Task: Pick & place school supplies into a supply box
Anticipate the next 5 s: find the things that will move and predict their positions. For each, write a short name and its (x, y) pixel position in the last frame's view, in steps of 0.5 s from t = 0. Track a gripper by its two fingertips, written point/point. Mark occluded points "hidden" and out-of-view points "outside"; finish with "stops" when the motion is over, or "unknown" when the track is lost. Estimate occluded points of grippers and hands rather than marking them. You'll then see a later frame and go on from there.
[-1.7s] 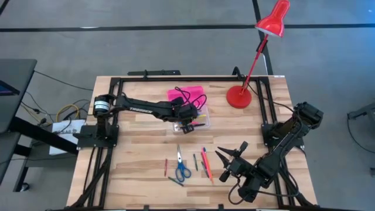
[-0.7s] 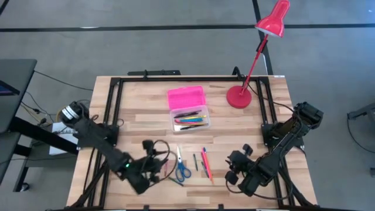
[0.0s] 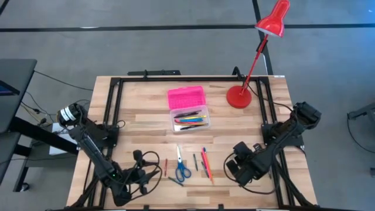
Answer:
robot's right gripper: (238, 156)/(241, 155) (241, 159)/(243, 157) (239, 161)/(241, 160) (239, 161)/(242, 160) (238, 160)/(239, 159) (235, 157)/(236, 157) (237, 159)/(239, 157) (238, 161)/(241, 159) (236, 157)/(237, 157) (226, 148)/(226, 147) (198, 125)/(198, 124)

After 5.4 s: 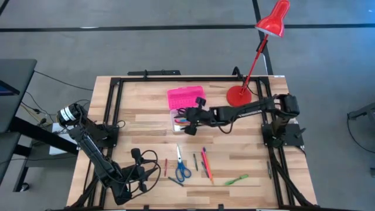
brown crayon: (180, 117) (182, 121) (183, 124) stops
robot's left gripper: (157, 161)/(158, 168) (157, 161)/(158, 168) (157, 161)/(158, 168) (157, 162)/(158, 169) (160, 163)/(162, 170) (166, 168)/(167, 174) (165, 160)/(168, 165) (165, 161)/(168, 166) (165, 162)/(167, 167) (159, 163)/(160, 169) (159, 164)/(159, 166)
robot's right gripper: (185, 114)/(185, 113) (186, 117)/(186, 116) (187, 119)/(187, 117) (187, 122)/(188, 119) (208, 150)/(209, 146) (217, 163)/(219, 160) stops

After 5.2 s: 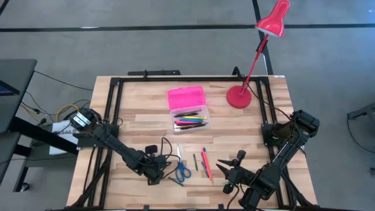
robot's left gripper: (159, 164)/(159, 164) (161, 160)/(161, 160) (161, 158)/(161, 158) (170, 151)/(171, 151) (180, 132)/(180, 132) (189, 118)/(189, 118) (188, 119)/(188, 119) (188, 116)/(189, 120) (183, 131)/(183, 137) (170, 158)/(170, 165) (163, 167)/(163, 174)
robot's right gripper: (216, 163)/(218, 160) (216, 164)/(218, 160) (216, 163)/(218, 160) (216, 164)/(217, 160) (216, 164)/(217, 160) (216, 163)/(218, 160) (216, 163)/(217, 159) (216, 163)/(217, 159) (215, 163)/(216, 160) (224, 176)/(224, 173) (233, 180)/(233, 177)

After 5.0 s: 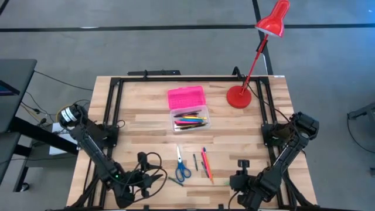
green pen: (237, 179) (237, 179) (237, 179) hidden hidden hidden hidden (221, 156) (206, 139) (193, 122) (193, 119)
robot's right gripper: (233, 180)/(233, 177) (236, 181)/(236, 177) (236, 181)/(236, 178) (232, 176)/(232, 174) (231, 173)/(231, 172) (231, 172)/(231, 170) (228, 166)/(228, 165) (221, 157)/(221, 156) (204, 134)/(204, 134) (192, 119)/(193, 118) (193, 118)/(194, 115)

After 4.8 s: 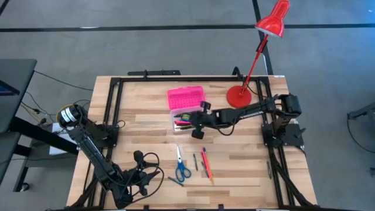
robot's left gripper: (159, 164)/(160, 171) (159, 164)/(160, 171) (160, 165)/(161, 172) (176, 171)/(174, 178) (181, 169)/(177, 175) (187, 174)/(184, 178) (187, 175)/(184, 178) (183, 173)/(180, 176) (184, 173)/(181, 176) (185, 172)/(181, 176) (184, 168)/(182, 171)
robot's right gripper: (193, 118)/(193, 117) (193, 121)/(194, 117) (196, 152)/(196, 147) (208, 172)/(209, 167) (217, 177)/(218, 172) (220, 179)/(221, 174) stops

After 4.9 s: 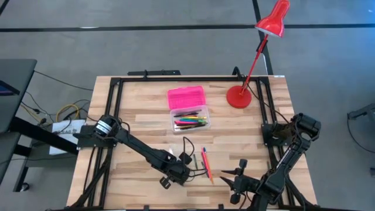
blue-handled scissors: (178, 164) (183, 157) hidden hidden (197, 110) (195, 113) (192, 116) (190, 118) (189, 119) stops
robot's left gripper: (184, 169)/(181, 172) (186, 158)/(184, 161) (185, 155)/(184, 157) (194, 142)/(194, 145) (207, 109)/(208, 111) (205, 106)/(207, 109) (200, 111)/(202, 113) (198, 112)/(200, 115) (198, 113)/(200, 116) (198, 111)/(200, 115) (202, 112)/(204, 118)

